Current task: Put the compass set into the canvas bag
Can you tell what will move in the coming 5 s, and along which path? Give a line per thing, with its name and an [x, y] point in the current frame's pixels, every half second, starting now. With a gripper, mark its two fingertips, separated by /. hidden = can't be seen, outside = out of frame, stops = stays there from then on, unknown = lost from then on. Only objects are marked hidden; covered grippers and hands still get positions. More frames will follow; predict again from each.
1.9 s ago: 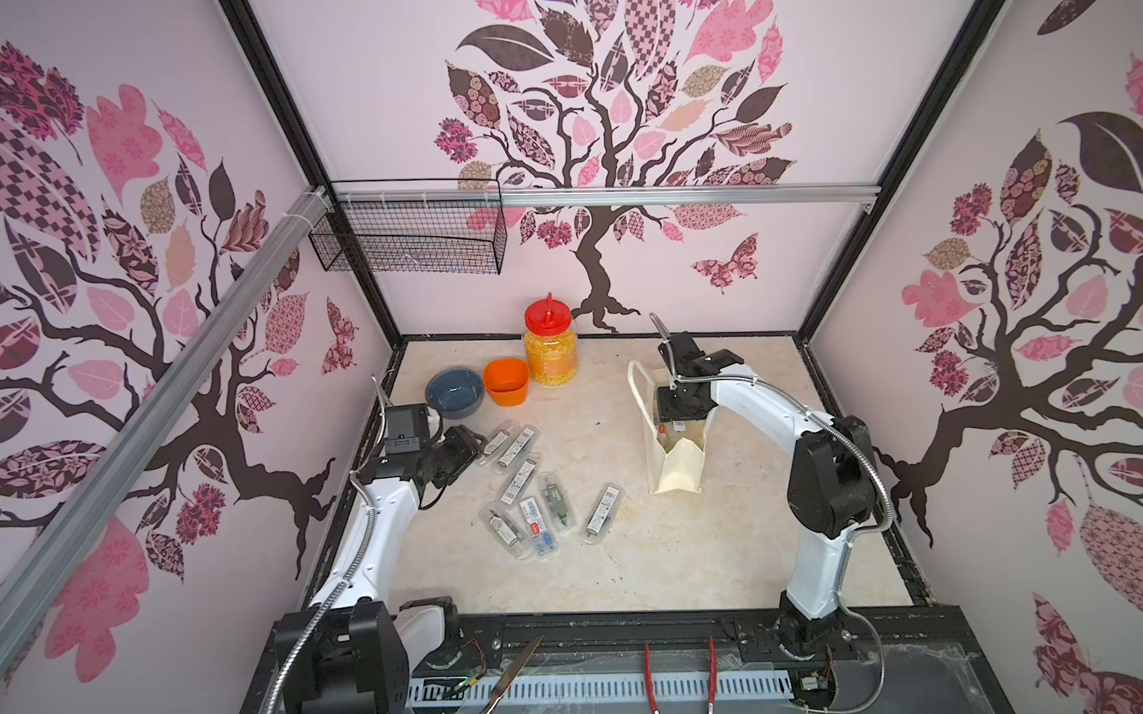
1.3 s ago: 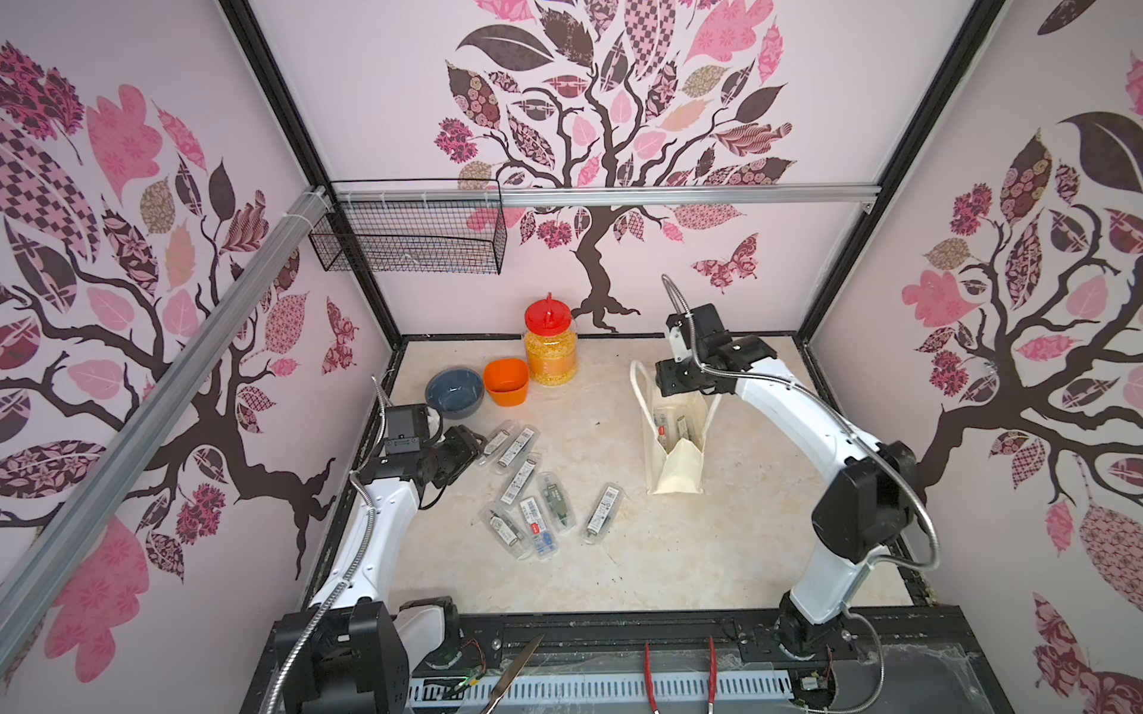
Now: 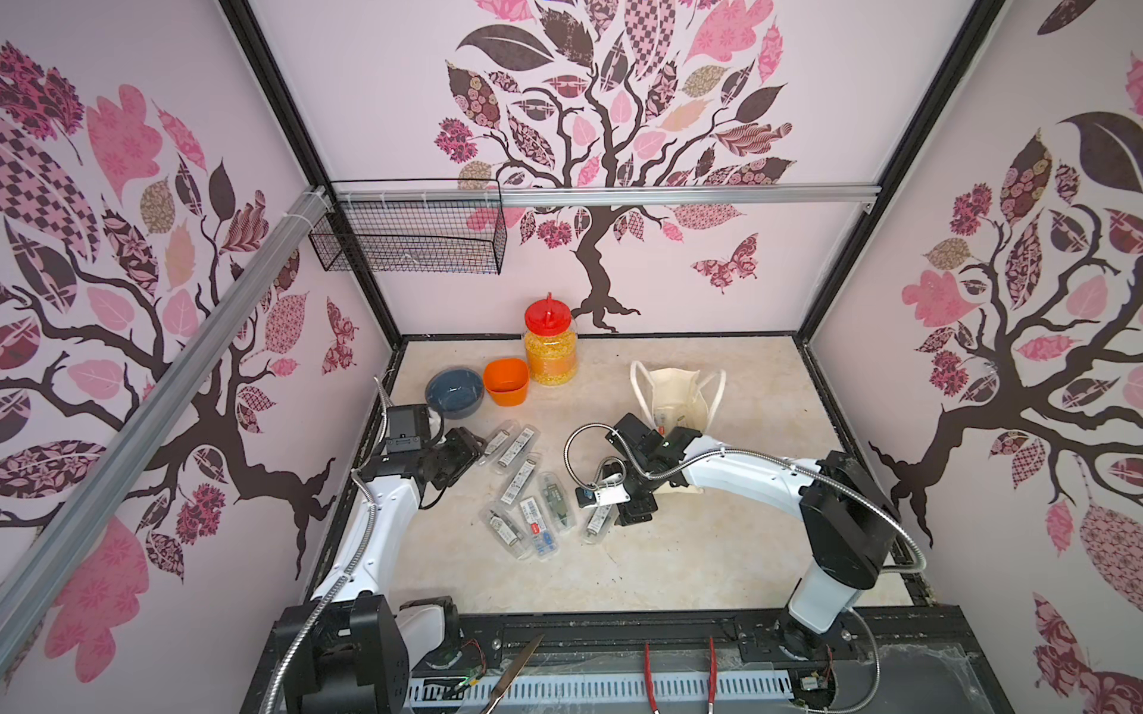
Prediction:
clear compass case with white label: [602, 512] [601, 514] [596, 504] [593, 496] [594, 491] [595, 487] [596, 486] [590, 463] [615, 401] [657, 345] [669, 378]
robot's right gripper: [617, 524]/[606, 490] [611, 530]/[600, 493] [601, 526]/[596, 493] [595, 509]/[601, 479] [597, 504]/[605, 477] [596, 503]/[608, 481] [596, 500]/[605, 483] [593, 490]/[603, 474] [583, 412]/[597, 398] [651, 346]/[670, 344] [654, 379]/[673, 382]

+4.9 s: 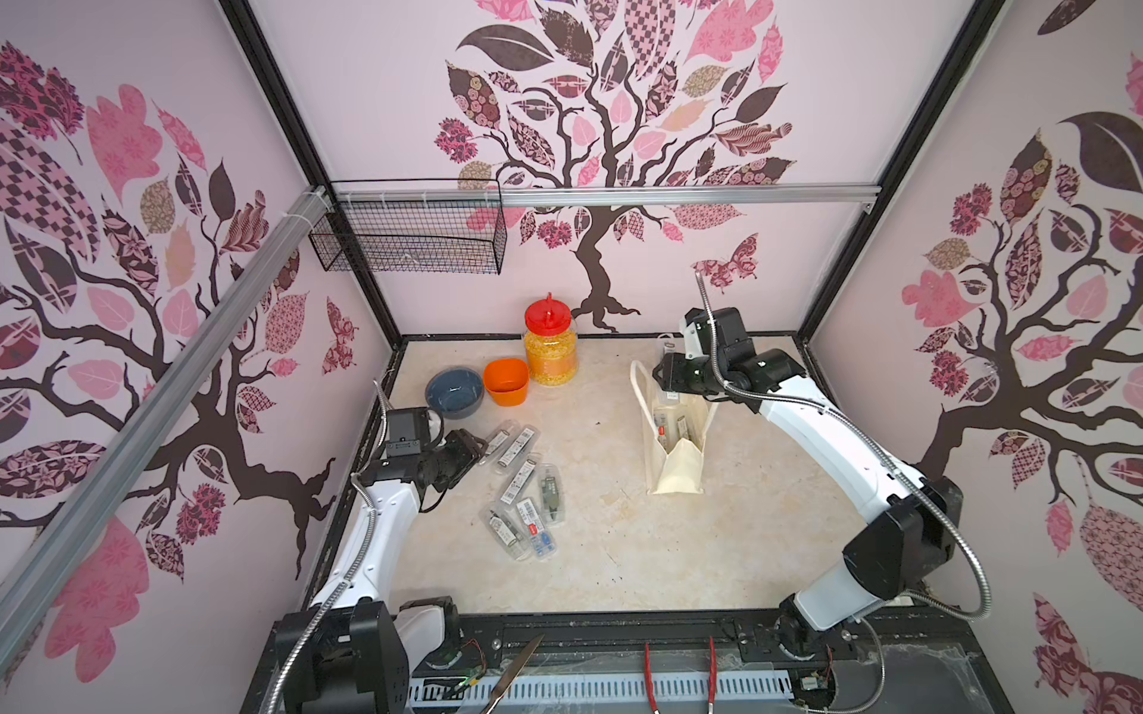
clear compass case with white label: [668, 369] [673, 412] [674, 427] stops
robot's left gripper: [471, 462]/[487, 445] [471, 462]/[487, 445] [471, 463]/[487, 446] [472, 463]/[488, 446] [475, 464]/[491, 447] [468, 466]/[485, 449] [445, 451]/[465, 435] stops
robot's right gripper: [655, 374]/[674, 376] [661, 403]/[680, 405] [661, 415]/[680, 417] [659, 427]/[679, 428] [656, 421]/[684, 422] [659, 365]/[687, 362] [557, 398]/[583, 387] [560, 475]/[586, 468] [540, 493]/[566, 482] stops

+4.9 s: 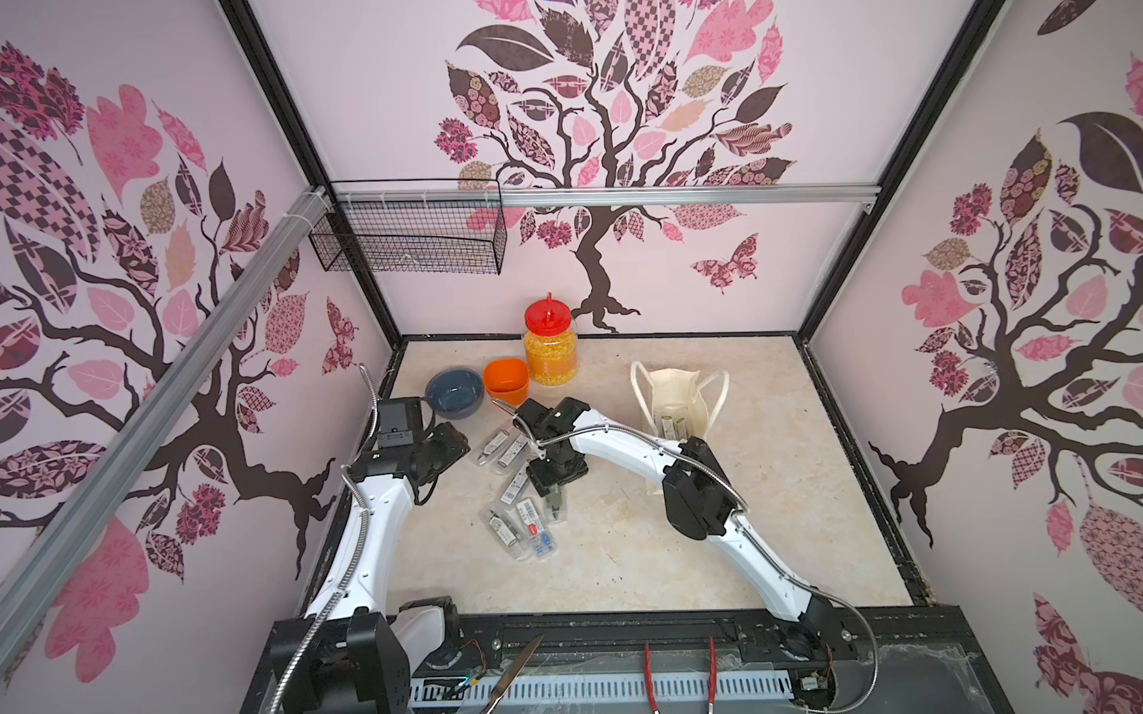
clear compass case with green insert: [554, 494] [563, 493] [573, 492] [578, 489] [577, 484] [586, 417] [602, 353] [667, 357] [672, 411] [672, 421] [673, 429]
robot's left gripper: [445, 456]/[465, 439] [445, 456]/[465, 439] [445, 456]/[465, 439] [445, 456]/[465, 439] [445, 456]/[465, 439] [452, 455]/[471, 439] [473, 456]/[491, 440] [485, 457]/[503, 442] stops
robot's right gripper: [541, 495]/[566, 481] [555, 493]/[577, 477] [566, 493]/[586, 476] [568, 495]/[584, 481] [566, 488]/[582, 474] [558, 425]/[576, 414] [594, 358]/[615, 351] [656, 346]/[678, 346] [659, 389]/[681, 390] [661, 396]/[684, 397] [660, 413]/[682, 414]

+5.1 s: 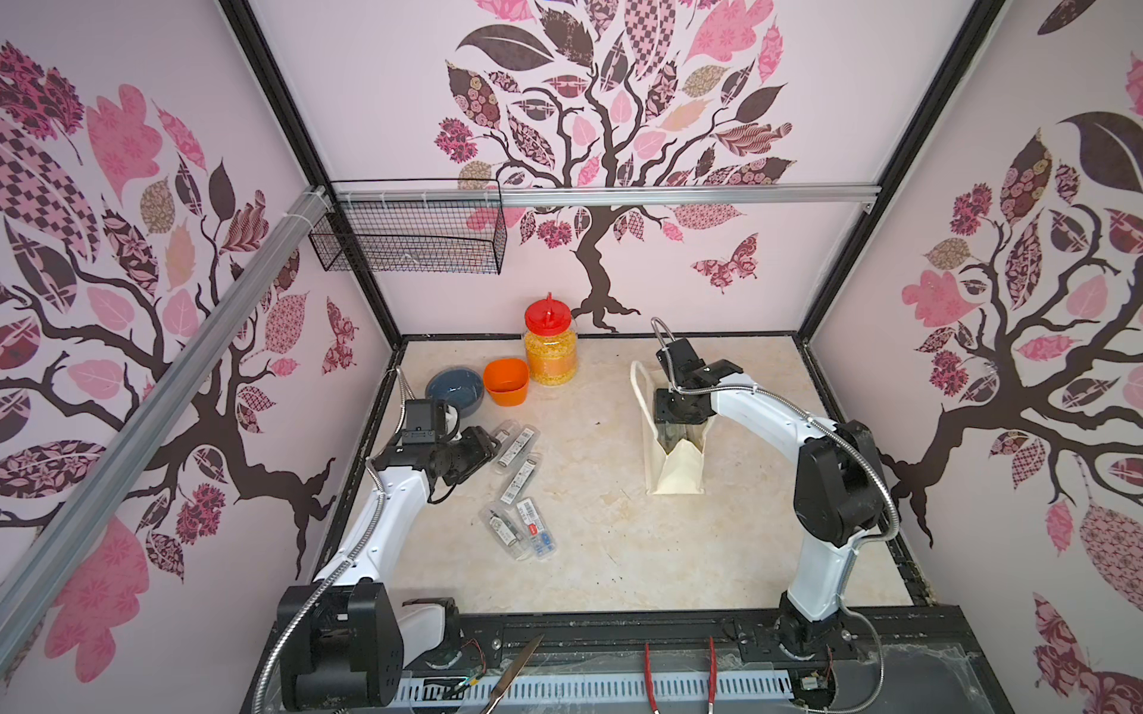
clear compass case with red and blue parts: [534, 525] [534, 525] [534, 525] [534, 525] [534, 525] [534, 525] [535, 526] [538, 526] [544, 525] [551, 526] [560, 525]
robot's left gripper: [482, 460]/[500, 445] [480, 462]/[498, 447] [467, 465]/[486, 450] [458, 468]/[477, 451] [448, 472]/[467, 454] [448, 472]/[467, 454] [445, 473]/[464, 455] [435, 470]/[455, 452] stops
robot's right gripper: [659, 414]/[681, 415] [658, 415]/[684, 416] [655, 361]/[684, 359] [546, 430]/[573, 413] [539, 500]/[564, 483] [525, 518]/[551, 498] [527, 524]/[552, 504] [518, 526]/[542, 506] [532, 518]/[555, 498] [538, 521]/[562, 499] [546, 523]/[567, 503]

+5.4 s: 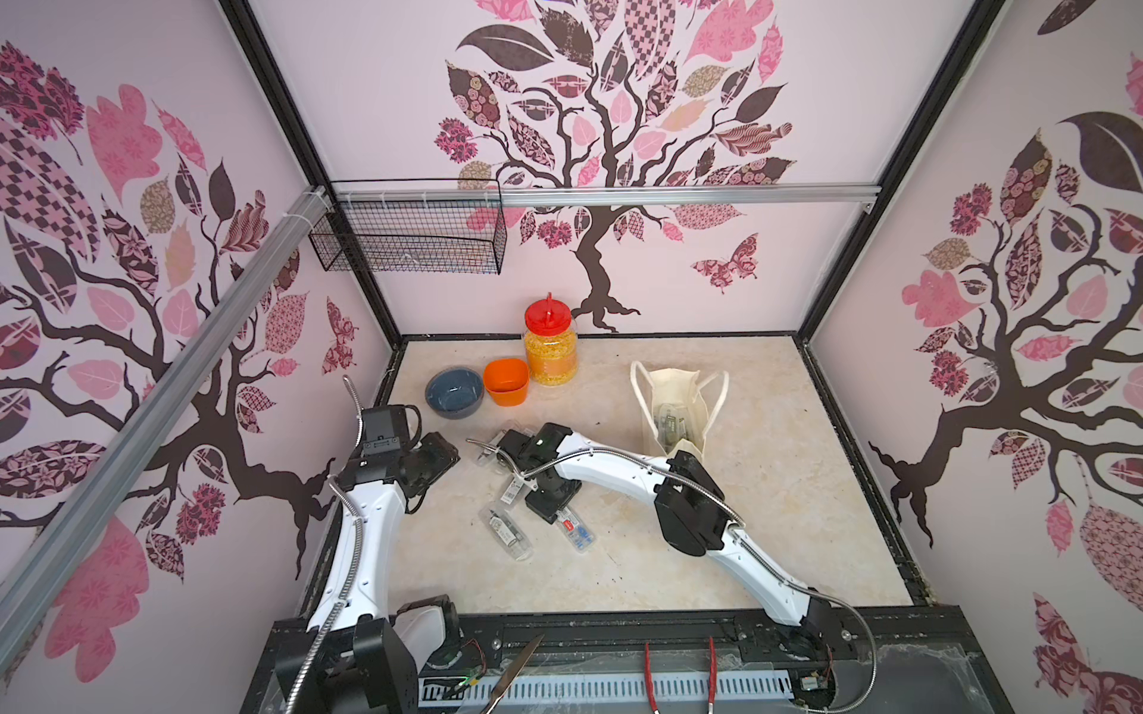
clear compass case with red and blue parts: [568, 523] [578, 522] [589, 521] [591, 518] stops
robot's right gripper: [549, 517]/[565, 498] [562, 516]/[582, 494] [572, 527]/[593, 507] [578, 524]/[594, 509] [563, 494]/[579, 480] [579, 515]/[598, 497] [582, 524]/[601, 507] stops

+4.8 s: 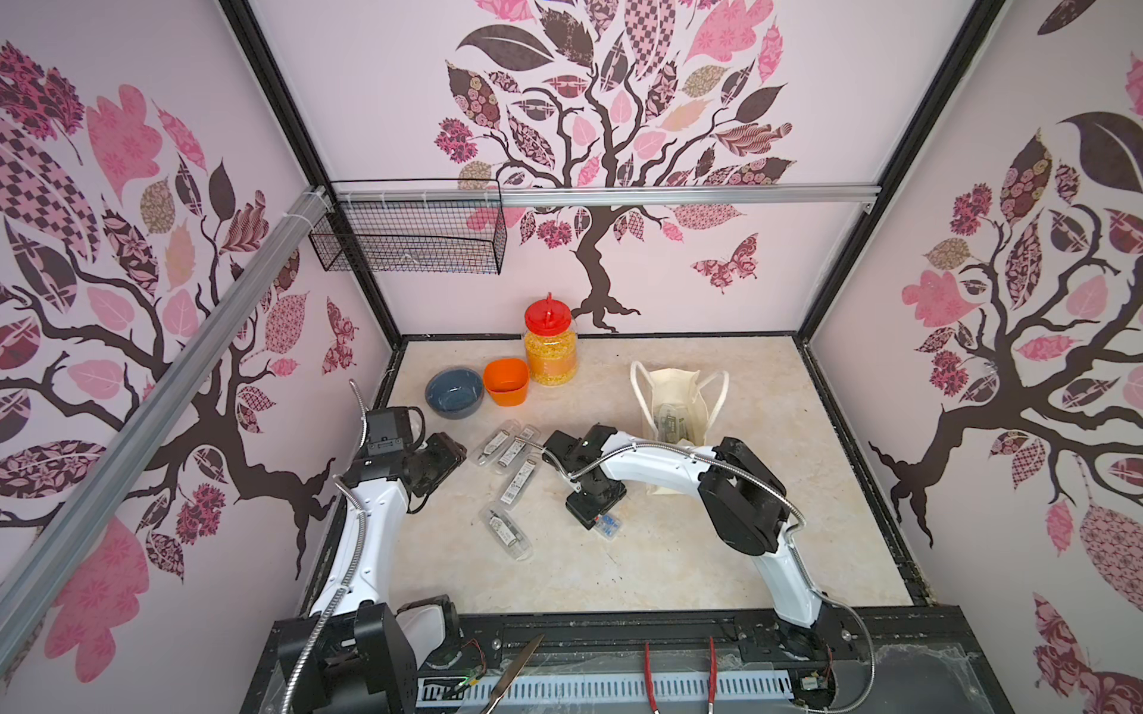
clear compass case with red and blue parts: [598, 514] [598, 512] [593, 478] [588, 443] [582, 409] [629, 404] [676, 400] [682, 420] [677, 418] [679, 423] [680, 427]
robot's left gripper: [447, 468]/[465, 450] [447, 467]/[465, 449] [447, 469]/[465, 451] [448, 469]/[465, 451] [460, 465]/[478, 447] stops
robot's right gripper: [587, 524]/[607, 504] [589, 522]/[607, 505] [590, 520]/[605, 507] [585, 506]/[598, 494] [572, 414]/[589, 405] [641, 357]/[660, 352] [667, 388]/[687, 387] [666, 417]/[686, 416] [663, 416]/[682, 414] [663, 412]/[682, 411] [664, 428]/[685, 427]

